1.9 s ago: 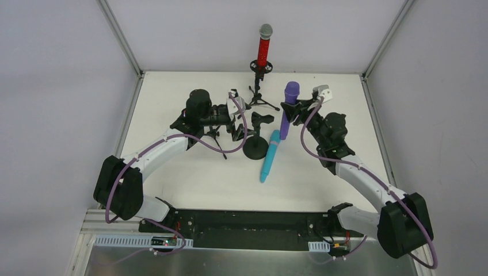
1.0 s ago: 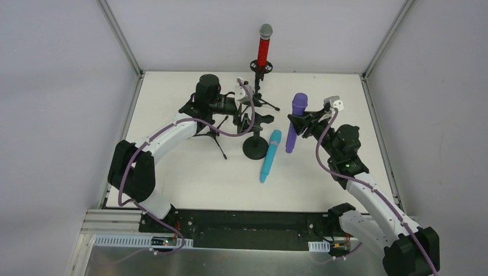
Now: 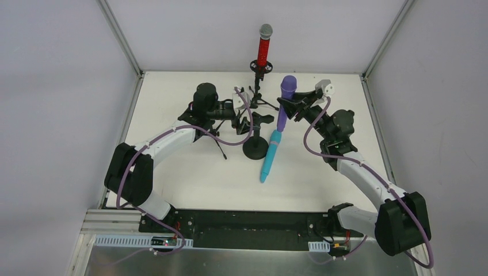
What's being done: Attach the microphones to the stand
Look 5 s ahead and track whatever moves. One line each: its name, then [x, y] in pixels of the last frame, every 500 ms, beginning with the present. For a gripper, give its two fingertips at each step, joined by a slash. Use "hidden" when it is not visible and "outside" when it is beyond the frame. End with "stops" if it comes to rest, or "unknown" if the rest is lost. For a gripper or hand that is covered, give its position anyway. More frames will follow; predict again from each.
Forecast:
purple microphone: [286, 101] [280, 98] [277, 99] [275, 100] [272, 100] stops
blue microphone: [271, 156] [274, 156] [279, 158] [283, 160] [283, 160] [281, 159] [277, 158] [273, 156] [270, 155] stops
robot's left gripper: [259, 107]/[262, 126] [260, 114]/[261, 118] [260, 113]/[261, 119] [260, 112]/[261, 120] [260, 106]/[262, 127] [260, 106]/[262, 128] [258, 103]/[261, 125] [256, 106]/[258, 126] [255, 113]/[257, 132] [257, 115]/[258, 131] [258, 122]/[258, 130]
robot's right gripper: [279, 97]/[285, 92] [273, 94]/[278, 90] [268, 96]/[273, 91] [269, 97]/[274, 92] [264, 101]/[273, 93] [259, 107]/[275, 93] [266, 117]/[282, 103] [270, 135]/[285, 122] [270, 136]/[285, 124] [268, 138]/[284, 126] [267, 141]/[283, 129]

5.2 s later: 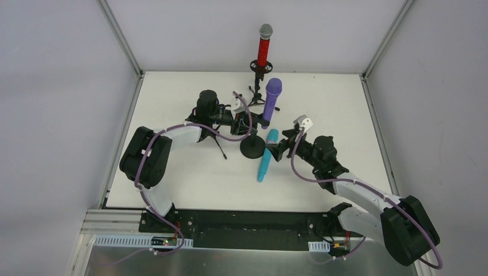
purple microphone: [271, 101] [271, 101] [271, 101] [271, 101] [271, 101] [271, 102] [272, 100] [274, 98] [274, 97] [275, 95] [277, 90]
blue microphone: [268, 155] [268, 155] [268, 155] [268, 155] [268, 155] [268, 155] [268, 155] [268, 155] [275, 157] [280, 159] [284, 160]
robot's left gripper: [258, 124]/[258, 130] [259, 120]/[259, 132] [260, 120]/[260, 127] [259, 117]/[259, 133] [259, 117]/[260, 127] [259, 119]/[259, 127] [260, 118]/[260, 125] [261, 118]/[262, 125] [262, 118]/[263, 125] [263, 116]/[264, 123] [264, 110]/[264, 117]
robot's right gripper: [266, 144]/[281, 132] [261, 147]/[276, 134] [259, 147]/[274, 134] [254, 145]/[268, 132] [253, 143]/[268, 129] [252, 143]/[267, 129] [244, 142]/[260, 129] [249, 131]/[257, 127] [250, 130]/[254, 128] stops

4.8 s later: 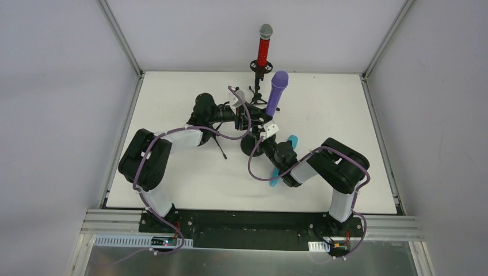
purple microphone: [276, 93] [278, 85] [278, 84] [277, 84] [276, 86] [275, 85] [274, 87] [270, 82] [268, 80] [272, 78] [277, 76]
blue microphone: [284, 160] [284, 160] [281, 159] [276, 157] [272, 156] [266, 155] [265, 154] [265, 154] [265, 154] [267, 155] [270, 155]
robot's left gripper: [263, 114]/[264, 121] [265, 103]/[265, 111] [263, 103]/[264, 111] [263, 103]/[264, 111] [262, 104]/[263, 112] [260, 103]/[262, 111] [259, 104]/[261, 112] [255, 96]/[261, 118] [247, 95]/[255, 120] [243, 97]/[250, 122] [242, 98]/[249, 122]
robot's right gripper: [250, 130]/[254, 128] [249, 130]/[253, 127] [248, 129]/[252, 127] [247, 130]/[252, 127] [245, 137]/[262, 125] [249, 143]/[267, 131] [247, 135]/[265, 128] [245, 134]/[264, 127] [243, 133]/[261, 126] [243, 131]/[256, 126] [248, 125]/[253, 124]

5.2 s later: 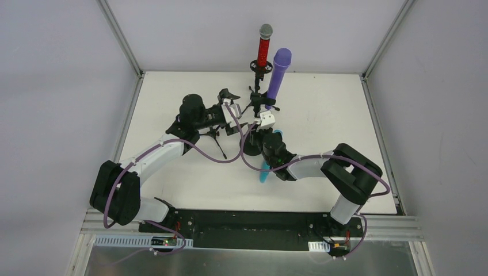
purple microphone: [278, 75] [279, 67] [280, 58] [290, 52] [309, 51] [332, 54] [344, 56] stops
black round-base microphone stand: [256, 128] [259, 122] [261, 115] [269, 109] [283, 107] [300, 107] [310, 107] stops
robot's left gripper: [240, 97]/[248, 121] [239, 96]/[247, 120] [239, 95]/[247, 119] [239, 96]/[247, 120] [240, 96]/[248, 120] [240, 96]/[248, 120] [240, 96]/[248, 120] [241, 96]/[248, 120] [230, 85]/[243, 107] [209, 76]/[225, 91] [206, 97]/[220, 112]
robot's right gripper: [249, 124]/[255, 123] [250, 120]/[255, 118] [255, 111]/[261, 110] [263, 103]/[268, 102] [279, 99]/[284, 99] [298, 100]/[303, 101] [308, 102]/[313, 103] [300, 105]/[321, 111] [297, 118]/[317, 126] [288, 135]/[307, 143] [284, 143]/[302, 151]

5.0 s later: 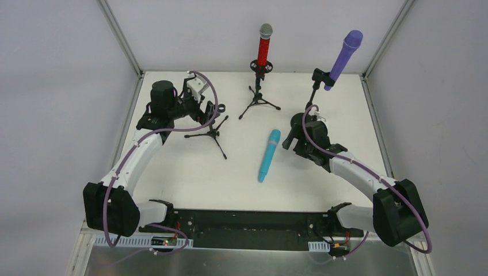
small black tripod microphone stand: [213, 128] [213, 128] [215, 129] [225, 135] [233, 140] stops
robot's left gripper: [205, 97]/[220, 112] [210, 109]/[219, 119] [216, 114]/[220, 119] [227, 121]/[230, 127] [238, 126]/[241, 133] [235, 122]/[242, 143] [231, 111]/[241, 133] [201, 91]/[222, 105] [185, 97]/[208, 104] stops
robot's right gripper: [284, 143]/[302, 151] [282, 144]/[300, 152] [278, 142]/[296, 150] [275, 141]/[293, 148] [268, 140]/[287, 147] [267, 143]/[286, 150] [265, 143]/[285, 149] [266, 143]/[285, 149] [267, 144]/[277, 147] [268, 148]/[276, 148] [269, 149]/[280, 149]

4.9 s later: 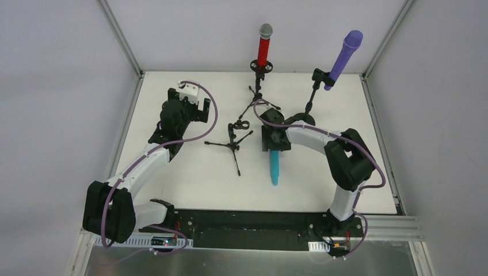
blue microphone: [274, 157] [274, 157] [276, 155] [278, 146] [278, 137] [276, 125] [263, 101] [252, 92] [251, 92] [251, 97] [249, 100]
robot's left gripper: [184, 97]/[207, 104] [184, 97]/[207, 104] [185, 103]/[208, 107] [184, 108]/[205, 108] [189, 111]/[209, 110] [191, 110]/[211, 111] stops
robot's right gripper: [268, 150]/[281, 149] [271, 149]/[279, 149] [272, 149]/[279, 148] [272, 135]/[280, 135] [270, 131]/[277, 128] [269, 122]/[275, 117] [256, 100]/[261, 93] [244, 90]/[250, 82] [244, 90]/[249, 83] [244, 96]/[250, 89] [243, 99]/[248, 92]

